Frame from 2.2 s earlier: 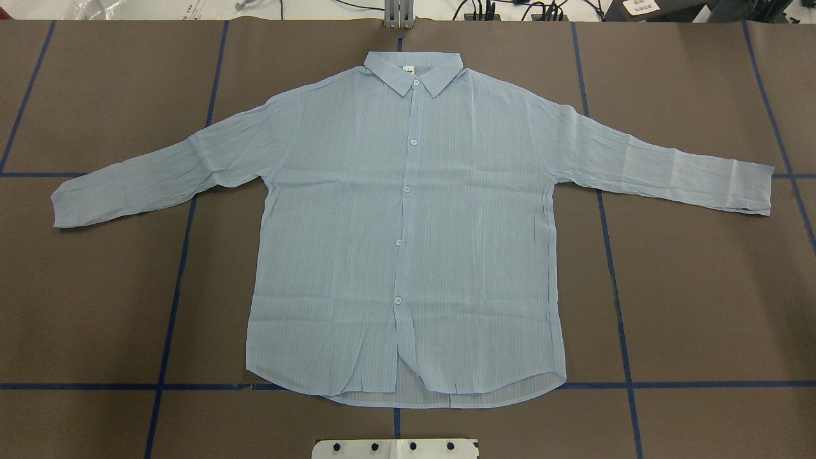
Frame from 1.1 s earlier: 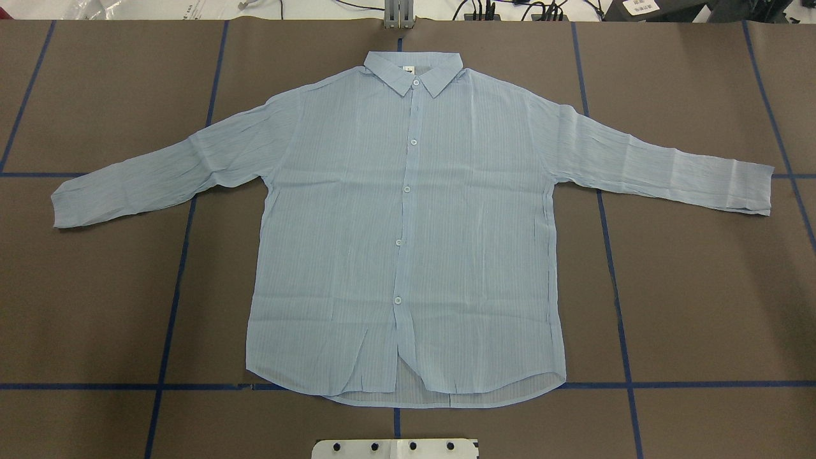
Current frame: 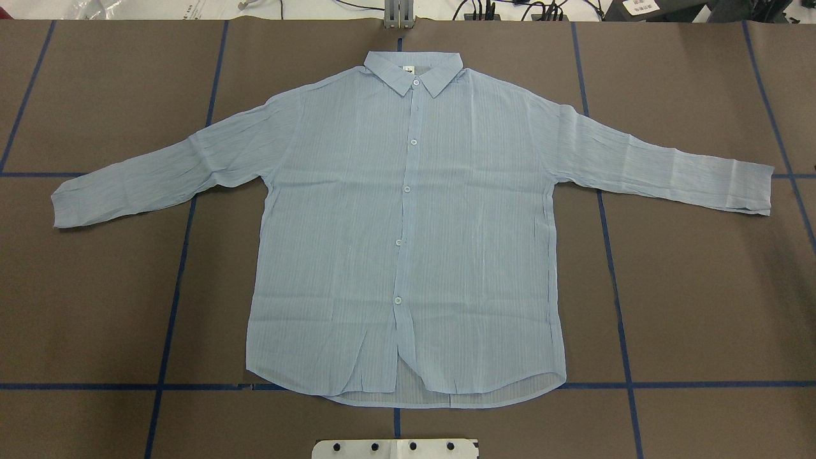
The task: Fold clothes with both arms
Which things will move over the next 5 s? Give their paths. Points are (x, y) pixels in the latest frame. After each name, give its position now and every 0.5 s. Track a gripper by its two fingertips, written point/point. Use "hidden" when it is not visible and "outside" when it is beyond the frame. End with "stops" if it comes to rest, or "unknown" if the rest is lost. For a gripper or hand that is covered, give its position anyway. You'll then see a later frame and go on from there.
light blue button-up shirt: (409, 223) (409, 223) (409, 223) (409, 223) (409, 223) (409, 223) (409, 223) (404, 224) (395, 225) (386, 226) (381, 227)
robot's right gripper: outside (772, 163)/(811, 160) (755, 165)/(791, 159) (753, 169)/(785, 164) (756, 175)/(785, 170) (768, 171)/(768, 171) (758, 153)/(758, 153) (692, 153)/(692, 153) (549, 144)/(549, 145) (417, 112)/(417, 112) (361, 114)/(361, 114)

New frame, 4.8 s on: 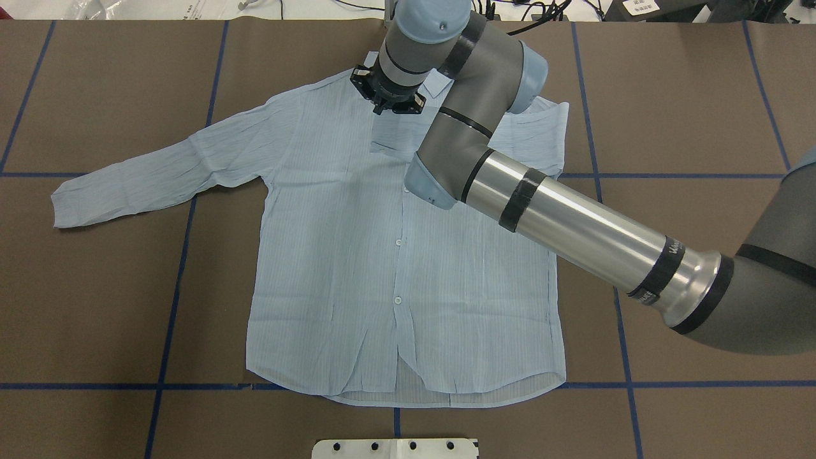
light blue button-up shirt: (381, 227) (380, 227) (380, 227) (380, 227) (380, 227) (380, 227) (380, 227) (380, 227) (380, 227) (386, 227) (404, 230)
robot's left gripper: outside outside outside outside (15, 172)/(50, 171) (40, 189)/(65, 188) (46, 191)/(70, 191) (51, 194)/(73, 194) (68, 193)/(71, 193) (146, 160)/(146, 160) (322, 143)/(322, 143)
robot's right gripper: (378, 111)/(378, 111) (347, 117)/(348, 117) (337, 121)/(345, 125) (309, 105)/(348, 128) (392, 115)/(435, 144) (480, 125)/(523, 151) (492, 129)/(535, 153) (495, 130)/(538, 155) (496, 132)/(538, 157) (512, 133)/(555, 156) (576, 132)/(621, 147)

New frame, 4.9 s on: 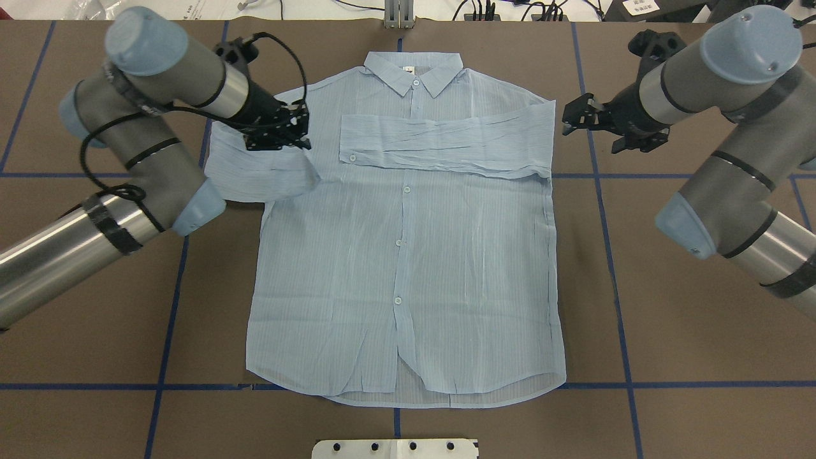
robot's left gripper: (304, 146)/(304, 146) (406, 121)/(406, 121) (449, 131)/(450, 130) (460, 143)/(460, 142) (449, 150)/(477, 131) (370, 185)/(409, 164) (303, 177)/(342, 169) (290, 169)/(330, 161) stops
robot's right gripper: (565, 132)/(610, 148) (648, 135)/(695, 143) (667, 139)/(715, 146) (672, 141)/(720, 148) (668, 149)/(714, 158) (605, 208)/(647, 228) (547, 304)/(594, 326) (539, 355)/(587, 372) (549, 373)/(582, 384) (547, 372)/(576, 380) (547, 366)/(572, 374)

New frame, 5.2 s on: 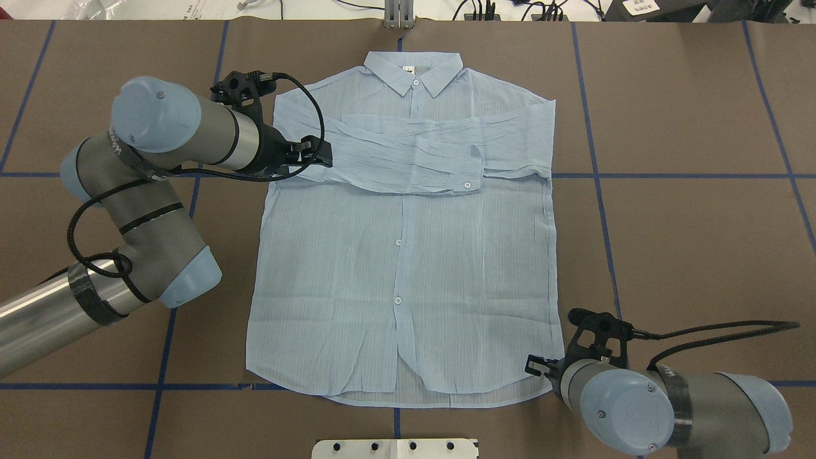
robot's left gripper: (290, 170)/(330, 162) (289, 172)/(328, 163) (271, 217)/(311, 203) (238, 317)/(282, 301) (239, 370)/(279, 354) (240, 374)/(274, 360) (242, 370)/(268, 360) (253, 359)/(253, 359) (258, 368)/(258, 368) (258, 393)/(258, 393) (253, 318)/(254, 318)
robot's right gripper: (546, 365)/(568, 372) (552, 367)/(552, 367) (553, 362)/(554, 362) (560, 358)/(560, 358) (561, 357)/(561, 357) (561, 357)/(561, 357) (561, 357)/(561, 357) (560, 356)/(561, 357) (573, 360)/(573, 361) (586, 366)/(586, 366) (566, 303)/(566, 303)

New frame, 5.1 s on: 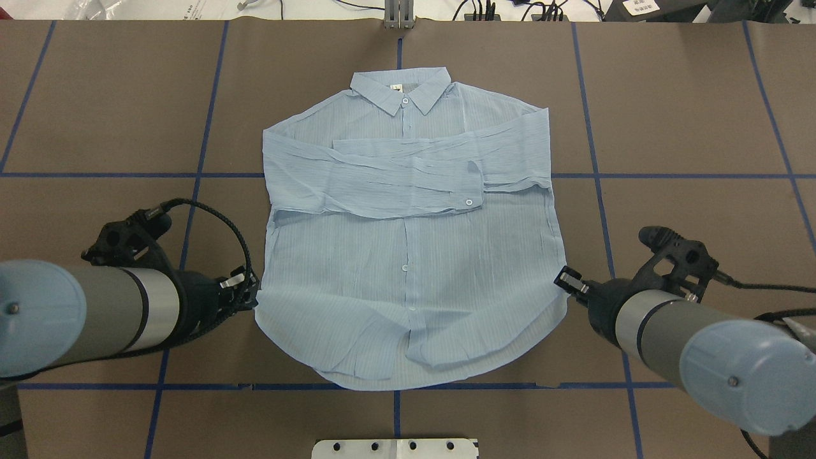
light blue button-up shirt: (411, 233) (410, 207) (409, 183) (411, 174) (411, 171) (411, 169) stops
robot's left gripper: (252, 304)/(252, 304) (238, 239)/(238, 239) (253, 170)/(253, 170) (267, 129)/(267, 129) (277, 115)/(277, 115) (280, 116)/(280, 115) (272, 107)/(272, 107) (266, 106)/(266, 106) (266, 107)/(269, 104) (263, 107)/(277, 95) (261, 102)/(275, 89)
robot's right gripper: (568, 289)/(569, 289) (583, 224)/(583, 224) (566, 171)/(566, 171) (559, 129)/(559, 130) (539, 112)/(539, 113) (539, 108)/(539, 108) (539, 100)/(539, 100) (542, 105)/(543, 105) (537, 103)/(539, 105) (526, 96)/(542, 110) (539, 146)/(565, 167)

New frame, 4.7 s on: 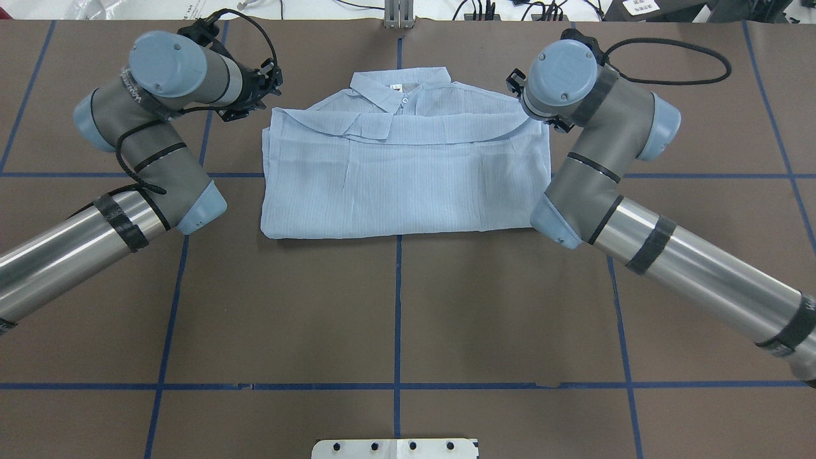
light blue button-up shirt: (409, 163) (409, 163) (409, 163) (409, 163) (415, 170) (447, 211) (472, 269) (495, 319) stops
robot's left gripper: (263, 105)/(277, 92) (260, 102)/(274, 88) (257, 102)/(271, 89) (252, 104)/(266, 91) (252, 104)/(266, 91) (259, 101)/(273, 87) (279, 120)/(294, 105) (303, 202)/(326, 177) (313, 288)/(342, 258) (325, 318)/(354, 290) (329, 314)/(355, 289)
robot's right gripper: (526, 103)/(547, 122) (543, 165)/(571, 187) (542, 202)/(570, 222) (546, 209)/(564, 222) (559, 220)/(559, 220) (578, 323)/(578, 323) outside outside (546, 311)/(597, 349) (570, 209)/(619, 237) (575, 192)/(625, 217)

